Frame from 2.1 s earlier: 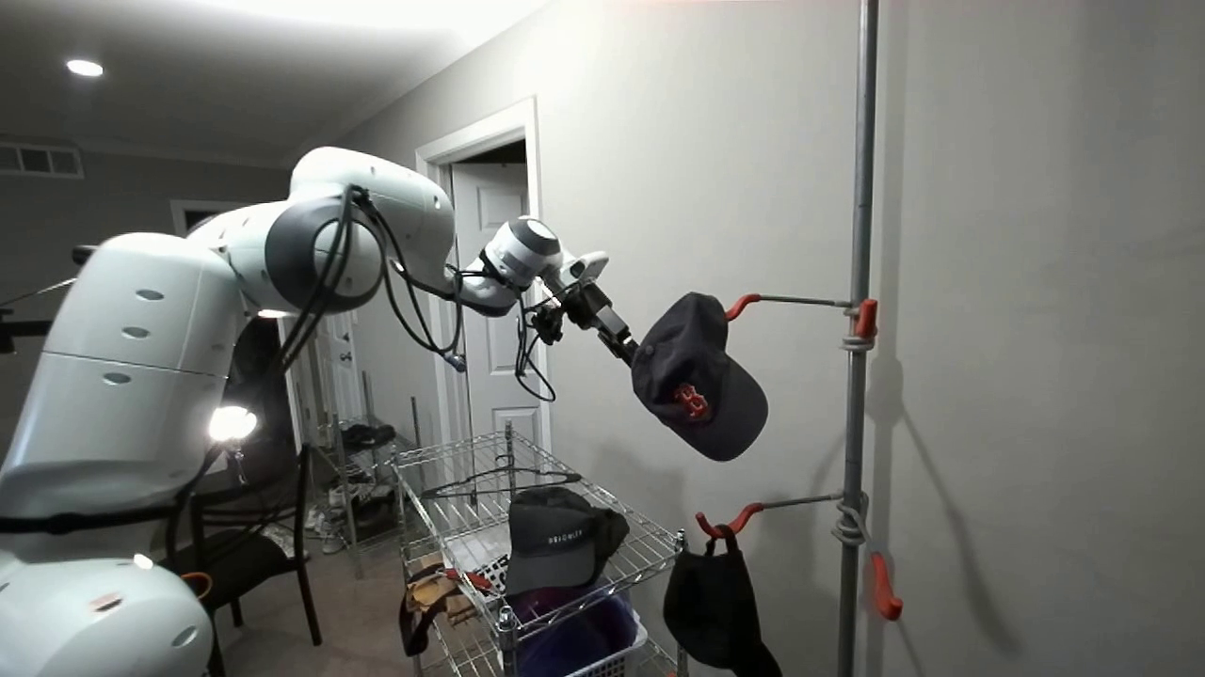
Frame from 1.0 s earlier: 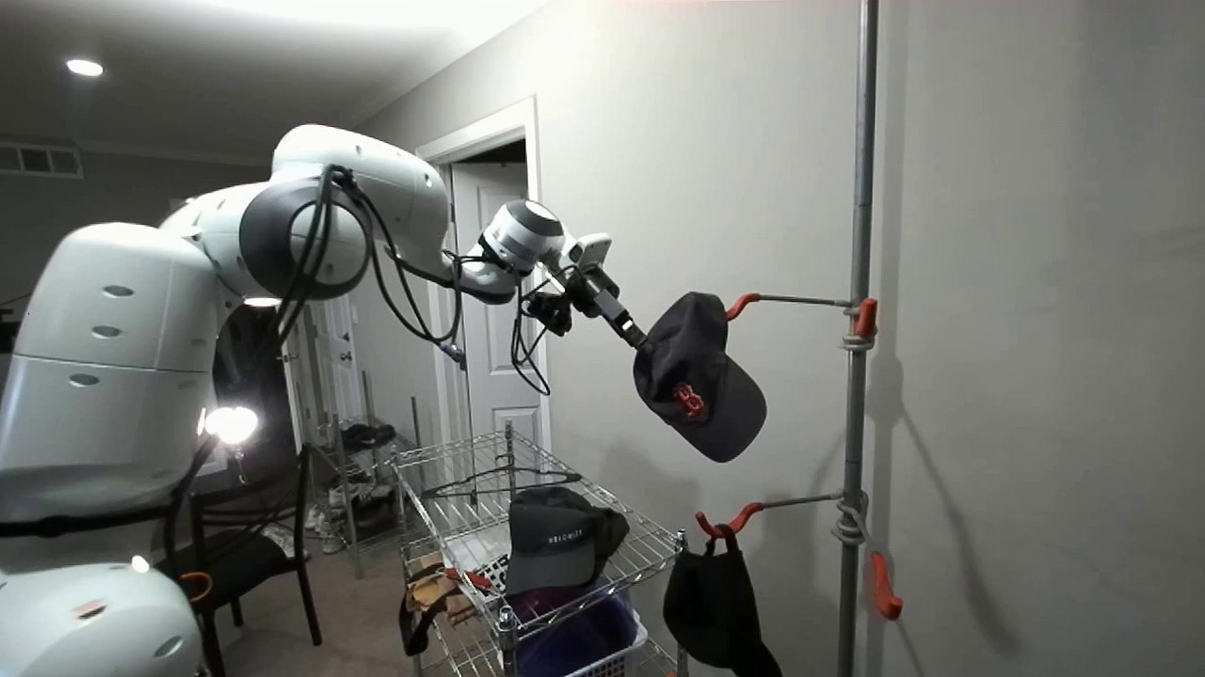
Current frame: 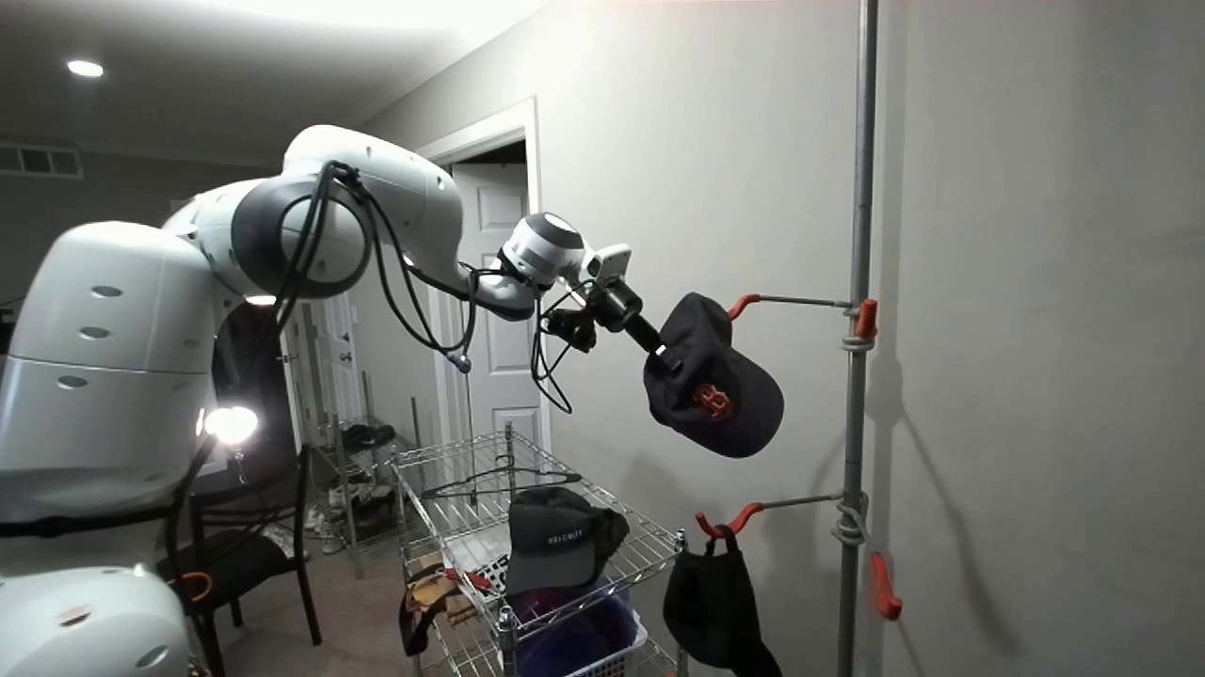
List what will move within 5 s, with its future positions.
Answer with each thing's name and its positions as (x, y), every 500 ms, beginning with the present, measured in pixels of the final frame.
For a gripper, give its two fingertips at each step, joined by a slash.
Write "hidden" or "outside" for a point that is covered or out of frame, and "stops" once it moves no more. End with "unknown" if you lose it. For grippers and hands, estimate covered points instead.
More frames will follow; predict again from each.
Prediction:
navy cap with red B logo: (712, 378) (696, 377) (686, 351) (667, 337) (634, 342) (580, 385) (558, 444) (554, 477) (541, 499) (539, 516) (540, 518)
gripper: (680, 366)/(684, 370) (674, 352)/(675, 353) (668, 302)/(669, 303) (655, 265)/(656, 267) (614, 294)/(614, 295) (583, 335)/(583, 336) (573, 402)/(572, 403) (568, 437)/(566, 437) (542, 457)/(540, 457) (537, 475)/(535, 476) (544, 470)/(533, 472)

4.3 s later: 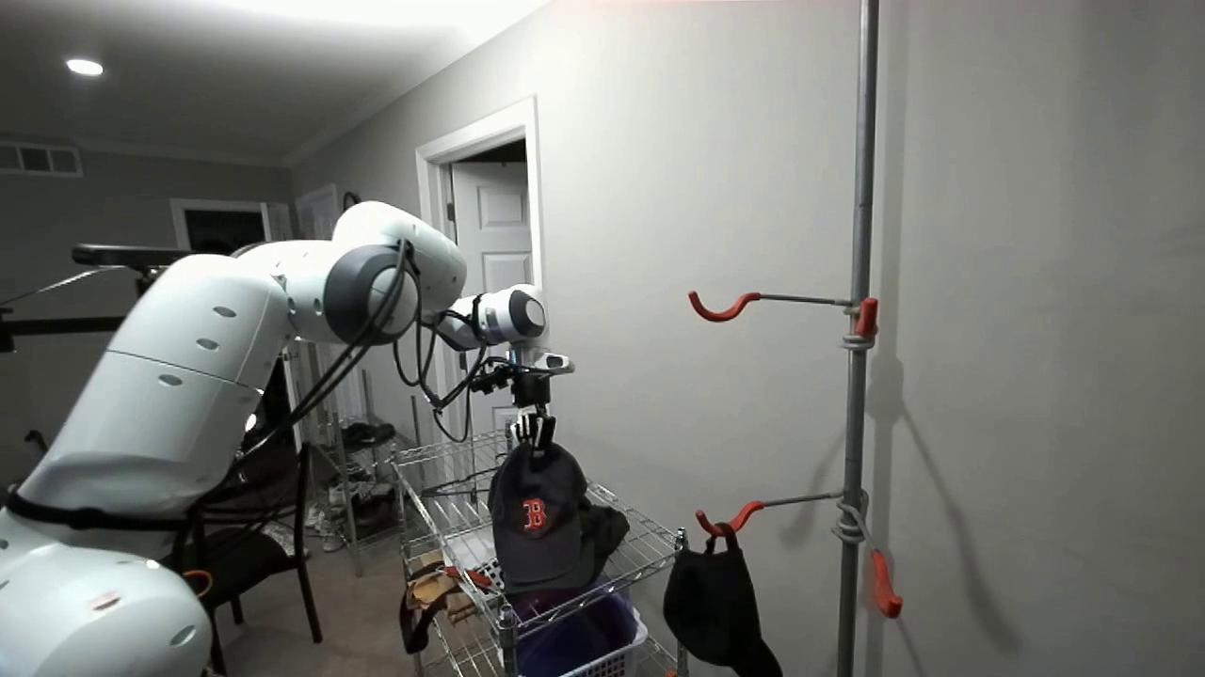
gripper: (537, 472)/(535, 473) (539, 474)/(533, 474) (555, 462)/(537, 465) (568, 457)/(544, 456) (614, 421)/(591, 427) (664, 455)/(639, 460) (691, 477)/(667, 483) (678, 497)/(657, 501) (676, 537)/(651, 529) (692, 554)/(664, 547) (693, 551)/(664, 545)

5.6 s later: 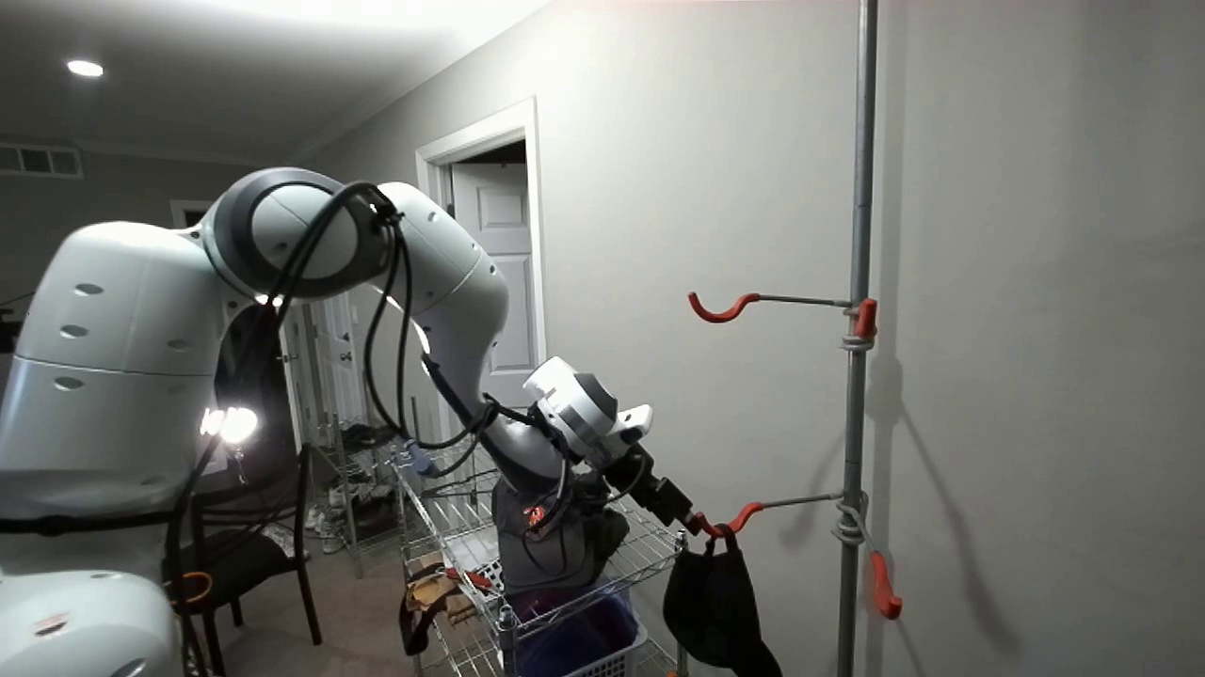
black cap with red lettering: (717, 613) (717, 613) (717, 613) (717, 613) (720, 613) (712, 609) (702, 583) (693, 551) (664, 519) (617, 495) (597, 475)
gripper: (698, 531)/(672, 523) (694, 564)/(671, 554) (683, 579)/(659, 570) (709, 581)/(687, 573) (713, 578)/(702, 574) (706, 568)/(705, 568) (706, 520)/(705, 520) (698, 502)/(698, 502) (665, 466)/(664, 466) (605, 440)/(604, 440) (579, 431)/(577, 431)

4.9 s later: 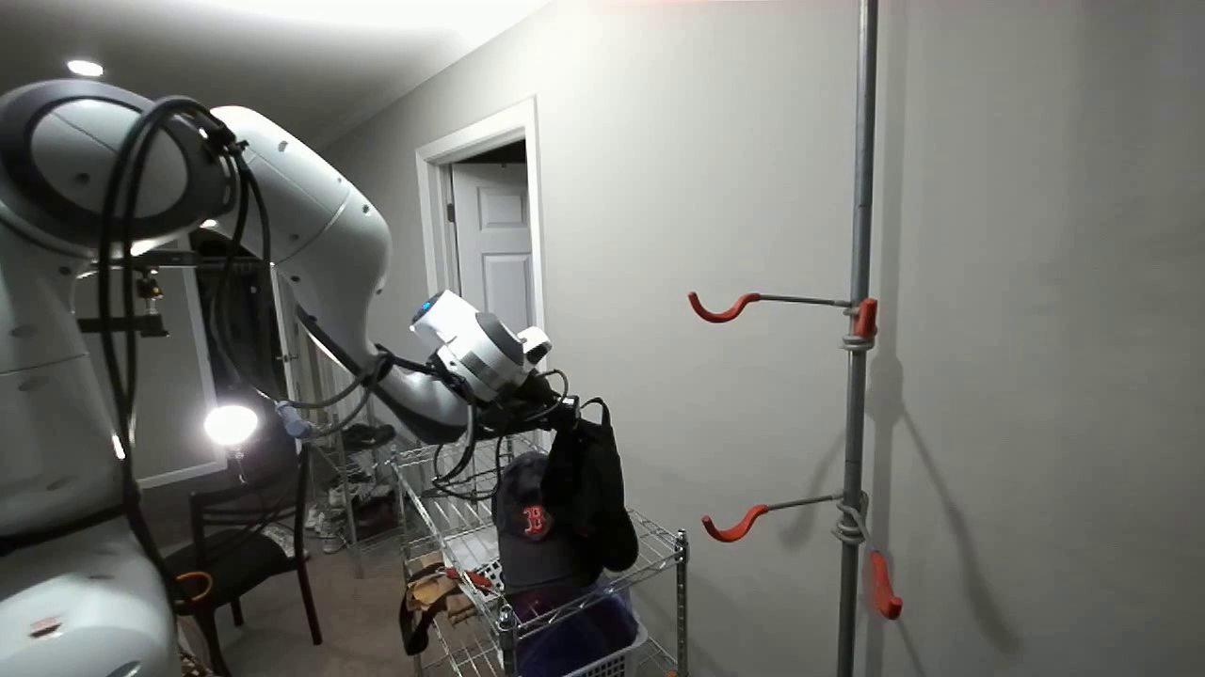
black cap with red lettering: (589, 487) (618, 442) (621, 445) (602, 479) (581, 468) (566, 458) (532, 473) (517, 476) (544, 483) (539, 520) (539, 523)
gripper: (579, 436)/(577, 436) (605, 381)/(604, 381) (611, 387)/(610, 387) (588, 432)/(587, 432) (569, 413)/(568, 413) (563, 398)/(561, 398) (529, 417)/(527, 418) (511, 420)/(509, 421) (548, 420)/(546, 421) (520, 467)/(519, 468) (531, 457)/(529, 457)

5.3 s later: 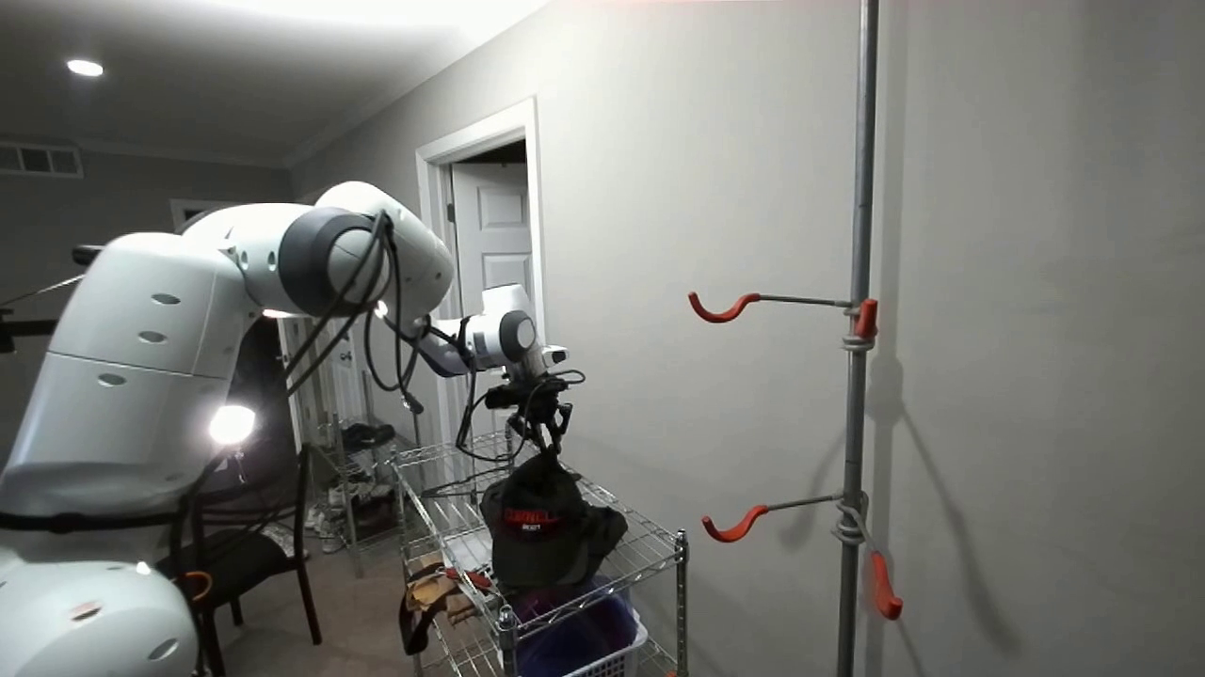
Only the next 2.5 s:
gripper: (559, 453)/(547, 455) (584, 450)/(553, 455) (579, 429)/(539, 436) (584, 416)/(543, 426) stops

